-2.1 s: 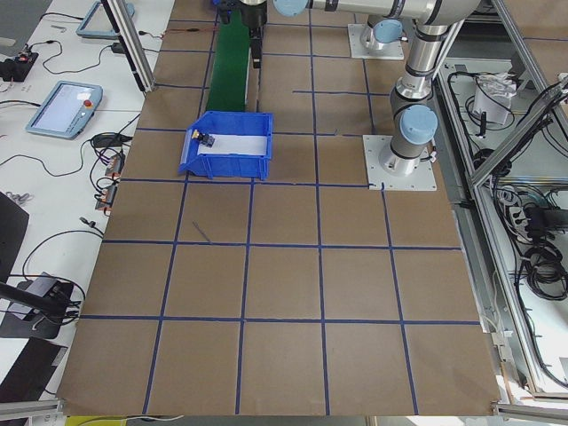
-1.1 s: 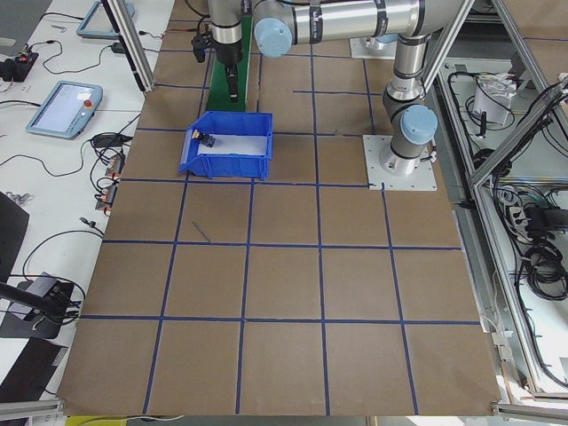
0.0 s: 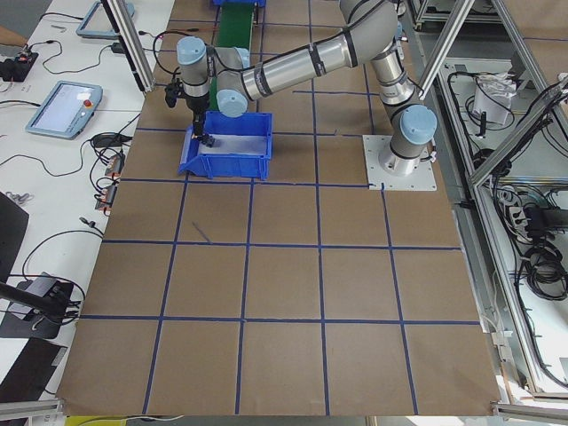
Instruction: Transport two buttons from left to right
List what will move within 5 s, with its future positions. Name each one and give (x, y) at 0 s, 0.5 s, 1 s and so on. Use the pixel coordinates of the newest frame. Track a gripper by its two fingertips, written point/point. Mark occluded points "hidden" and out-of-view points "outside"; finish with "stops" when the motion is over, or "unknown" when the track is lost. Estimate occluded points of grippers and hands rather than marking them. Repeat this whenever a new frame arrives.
yellow-capped push button: (203, 138) (203, 138) (203, 138) (203, 138) (203, 138) (203, 139) (204, 135) (207, 124) (214, 104) (223, 82) (225, 82)
robot's left gripper: (202, 139)/(204, 121) (197, 143)/(200, 125) (194, 143)/(197, 127) (194, 144)/(196, 128) (193, 144)/(196, 130) (194, 143)/(196, 132) (194, 143)/(196, 134) (194, 132)/(196, 124) (208, 103)/(208, 95) (213, 84)/(213, 76) (217, 85)/(216, 78)

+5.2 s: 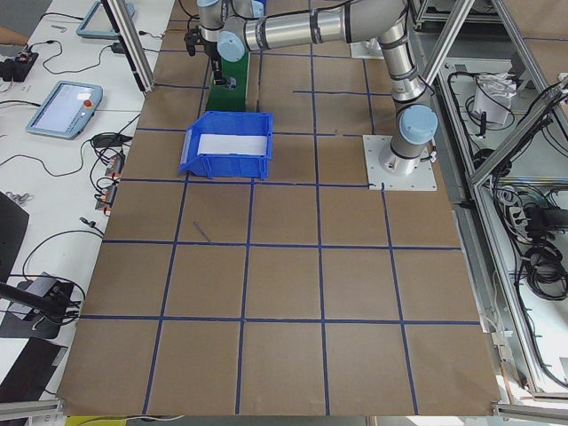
robot's left gripper: (218, 85)/(217, 78) (218, 88)/(215, 76) (205, 97)/(205, 81) (191, 135)/(196, 117) (190, 147)/(197, 131) (191, 154)/(198, 141) (193, 160)/(200, 146) (199, 162)/(205, 148) (200, 162)/(206, 149) (198, 157)/(201, 151) (196, 151)/(198, 146)
robot's right gripper: outside outside outside outside outside outside outside outside outside (258, 6)/outside (247, 29)/(246, 17)

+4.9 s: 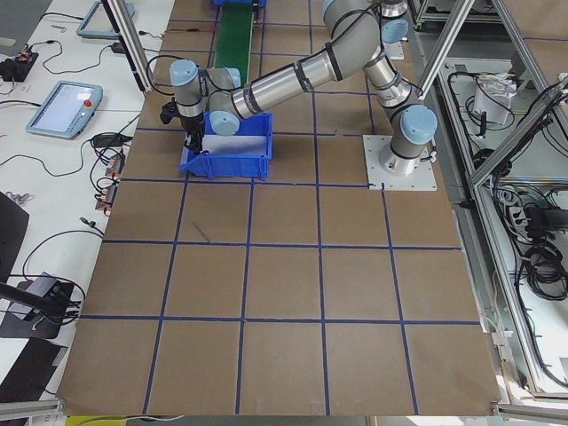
red-capped push button: (207, 157) (207, 157) (207, 157) (207, 157) (207, 157) (208, 157) (209, 154) (210, 147) (215, 129) (219, 110) (221, 98)
robot's left gripper: (196, 152)/(198, 147) (198, 154)/(203, 145) (199, 155)/(209, 142) (196, 157)/(211, 145) (198, 158)/(214, 148) (202, 160)/(217, 150) (204, 159)/(212, 154) (201, 150)/(208, 145) (204, 136)/(209, 130) (208, 116)/(210, 109) (215, 97)/(216, 91)
robot's right gripper: (249, 25)/(248, 13) (239, 42)/(241, 30) (233, 58)/(237, 45) (231, 64)/(235, 51) (227, 66)/(232, 53) (227, 65)/(230, 54) (226, 65)/(229, 55) (226, 62)/(227, 56) (225, 41)/(226, 36) (231, 2)/outside outside

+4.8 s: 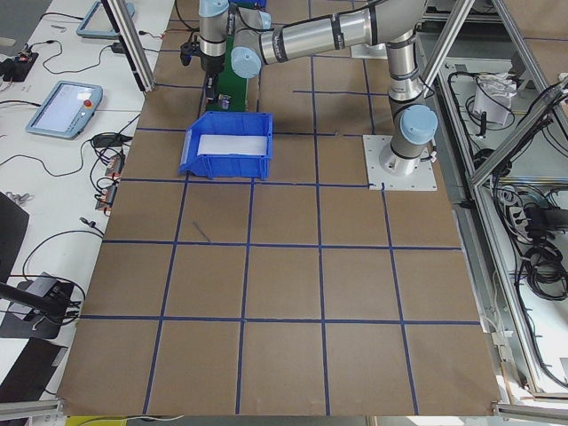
red-capped push button: (221, 100) (220, 96) (219, 94) (218, 93) (217, 91) (217, 88) (218, 86) (218, 84) (218, 81) (219, 79) (219, 77)
robot's left gripper: (212, 103)/(213, 96) (215, 96)/(215, 90) (213, 95)/(213, 85) (210, 99)/(210, 83) (220, 101)/(218, 84) (231, 95)/(228, 78) (232, 91)/(229, 74) (231, 86)/(229, 68) (230, 91)/(228, 73) stops

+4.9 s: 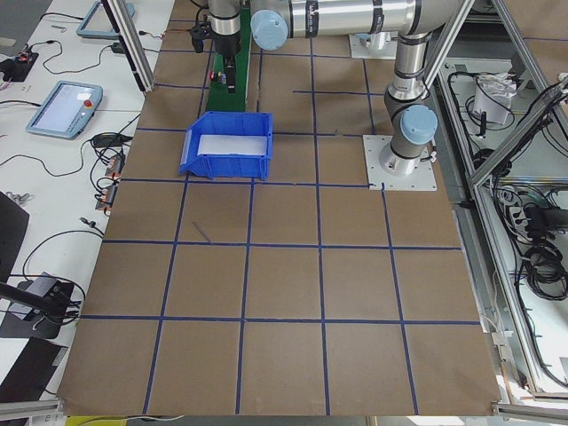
red-capped push button: (219, 77) (220, 75) (220, 72) (220, 70) (220, 68) (221, 66) (221, 64) (221, 62) (222, 59) stops
robot's right gripper: outside outside outside outside (222, 14)/(226, 6) (224, 35)/(231, 26) (227, 50)/(234, 42) (226, 56)/(233, 48) (224, 59)/(231, 50) (224, 61)/(231, 52) (228, 62)/(232, 55)

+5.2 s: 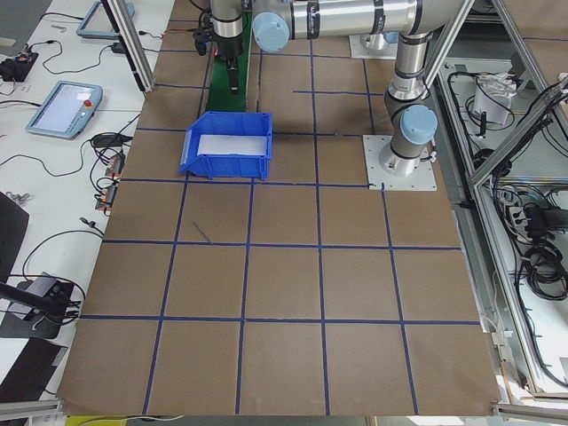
robot's right gripper: (230, 62)/(233, 55) (229, 58)/(231, 54) (225, 33)/(227, 29) (229, 2)/outside outside outside outside outside outside outside outside

